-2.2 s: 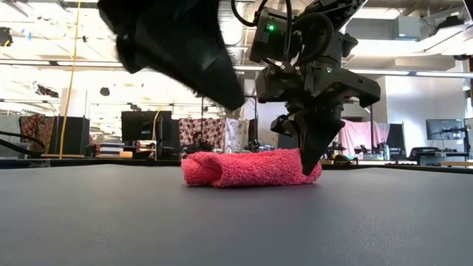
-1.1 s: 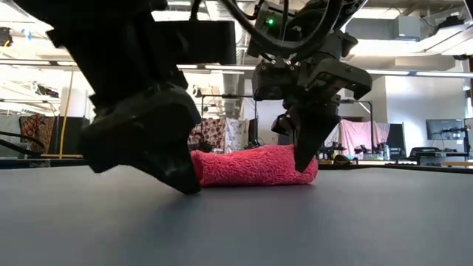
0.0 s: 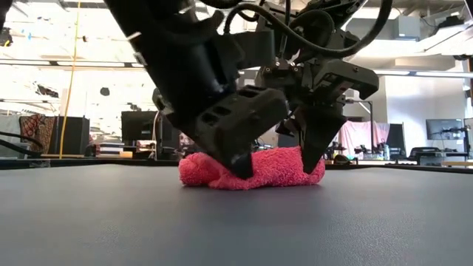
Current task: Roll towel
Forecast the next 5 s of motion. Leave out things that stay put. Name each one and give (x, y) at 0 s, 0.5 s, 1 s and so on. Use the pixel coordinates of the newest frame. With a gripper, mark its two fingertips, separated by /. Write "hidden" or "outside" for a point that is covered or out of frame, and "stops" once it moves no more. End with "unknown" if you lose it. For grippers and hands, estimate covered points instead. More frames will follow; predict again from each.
pink towel: (252, 168) (250, 168) (248, 168) (248, 168) (259, 169) (274, 166) (285, 161) (289, 160) (295, 160) (300, 161) (302, 161)
left gripper: (246, 178)/(234, 168) (237, 187)/(228, 176) (238, 185)/(226, 174) (233, 182)/(222, 172) (248, 180)/(236, 170) (261, 168)/(248, 161) (262, 152)/(251, 149) (256, 152)/(248, 148) (257, 151)/(249, 148) stops
right gripper: (308, 174)/(305, 164) (306, 173)/(302, 163) (303, 172)/(300, 163) (303, 172)/(300, 163) (316, 173)/(311, 163) (333, 165)/(324, 157) (346, 153)/(333, 148) (348, 146)/(336, 142) (349, 148)/(337, 143) (351, 150)/(339, 145) (351, 153)/(339, 147)

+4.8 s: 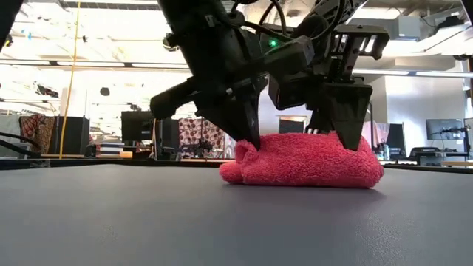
pink towel: (303, 161) (301, 161) (299, 161) (295, 156) (294, 158) (294, 158) (299, 159) (305, 159) (305, 159) (302, 159) (298, 158)
left gripper: (258, 149)/(251, 147) (262, 149)/(255, 147) (265, 149)/(259, 146) (267, 148)/(260, 145) (266, 147)/(260, 145) (265, 149)/(258, 146) (272, 148)/(265, 145) (282, 147)/(276, 144) (288, 146)/(281, 143) (290, 144)/(284, 142) (292, 142)/(285, 140)
right gripper: (352, 151)/(340, 146) (350, 157)/(338, 149) (348, 163)/(336, 153) (328, 130)/(320, 127) (304, 120)/(296, 124) (299, 105)/(294, 103) (319, 108)/(315, 105) (331, 126)/(327, 122) (329, 139)/(325, 134) (325, 149)/(323, 142) (321, 155)/(319, 147)

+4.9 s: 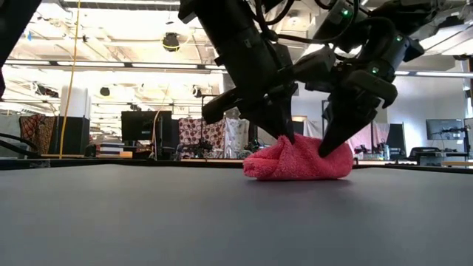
pink towel: (299, 159) (294, 156) (289, 153) (286, 153) (287, 157) (287, 161) (287, 161) (287, 165) (287, 165) (288, 165) (282, 165)
left gripper: (293, 143)/(286, 141) (288, 136)/(282, 135) (284, 129)/(278, 129) (282, 127)/(276, 129) (283, 134)/(277, 137) (284, 142)/(279, 145) (285, 140)/(280, 143) (267, 152)/(261, 154) (268, 152)/(261, 153) (270, 156)/(263, 155) (276, 153)/(269, 151)
right gripper: (322, 157)/(321, 148) (315, 149)/(313, 142) (308, 141)/(305, 136) (306, 140)/(302, 136) (313, 149)/(307, 145) (320, 159)/(312, 154) (321, 160)/(313, 155) (324, 163)/(315, 159) (330, 126)/(307, 122) (327, 143)/(322, 140) (310, 143)/(299, 146)

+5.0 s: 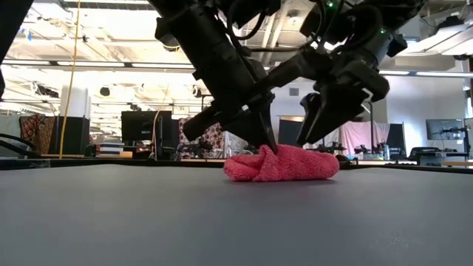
pink towel: (282, 165) (286, 162) (290, 159) (298, 158) (315, 159) (312, 161) (306, 170) (298, 168) (285, 167) stops
left gripper: (276, 153)/(269, 151) (279, 145)/(272, 145) (283, 136)/(275, 138) (284, 131)/(277, 135) (279, 138)/(275, 146) (274, 140)/(271, 148) (266, 149)/(260, 157) (268, 147)/(262, 156) (273, 150)/(265, 160) (268, 150)/(262, 157) (270, 149)/(264, 155)
right gripper: (310, 143)/(299, 146) (318, 149)/(310, 147) (326, 154)/(320, 149) (335, 155)/(332, 147) (349, 141)/(342, 137) (345, 146)/(339, 141) (346, 170)/(338, 163) (334, 161)/(328, 155) (314, 147)/(311, 143) (310, 121)/(305, 116) (322, 169)/(310, 158)

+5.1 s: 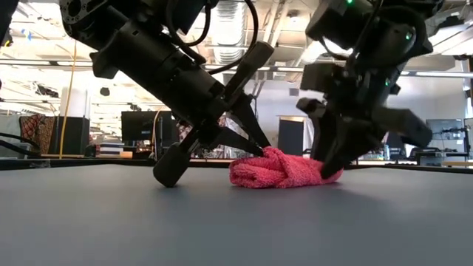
pink towel: (285, 169) (287, 164) (310, 161) (333, 158) (341, 162) (318, 161) (313, 164) (309, 167) (302, 169) (296, 171) (292, 170)
left gripper: (270, 149)/(264, 154) (286, 136)/(282, 141) (292, 128)/(289, 132) (303, 105)/(300, 110) (322, 88)/(319, 93) (327, 90)/(323, 95) (314, 104)/(308, 109) (304, 118)/(293, 124) (295, 132)/(277, 140) (285, 146)/(262, 155) (274, 156)/(252, 161)
right gripper: (324, 178)/(311, 166) (323, 183)/(316, 169) (346, 173)/(338, 162) (373, 164)/(360, 156) (385, 169)/(369, 161) (357, 164)/(344, 158) (362, 161)/(347, 158) (357, 150)/(345, 147) (345, 136)/(337, 133) (334, 122)/(330, 118) (333, 122)/(329, 119)

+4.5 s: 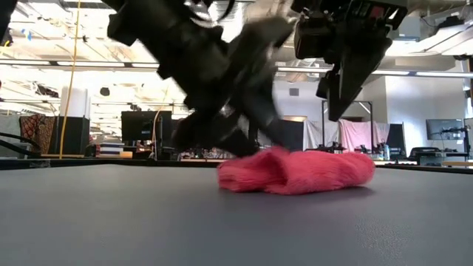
pink towel: (296, 171) (292, 170) (288, 169) (298, 169) (312, 171) (314, 172) (320, 173) (309, 170) (306, 168) (255, 151) (244, 150)
left gripper: (285, 146)/(262, 155) (274, 156)/(252, 161) (263, 165)/(243, 167) (278, 161)/(255, 163) (307, 142)/(279, 150) (325, 121)/(293, 138) (356, 153)/(321, 158) (332, 161)/(316, 163) (321, 161)/(311, 163) (278, 145)/(268, 145) (268, 145)/(258, 144)
right gripper: (334, 122)/(330, 118) (333, 122)/(329, 119) (331, 123)/(327, 119) (333, 124)/(329, 121) (344, 124)/(337, 123) (378, 115)/(361, 122) (375, 88)/(369, 87) (370, 81)/(366, 78) (369, 81)/(365, 78) stops

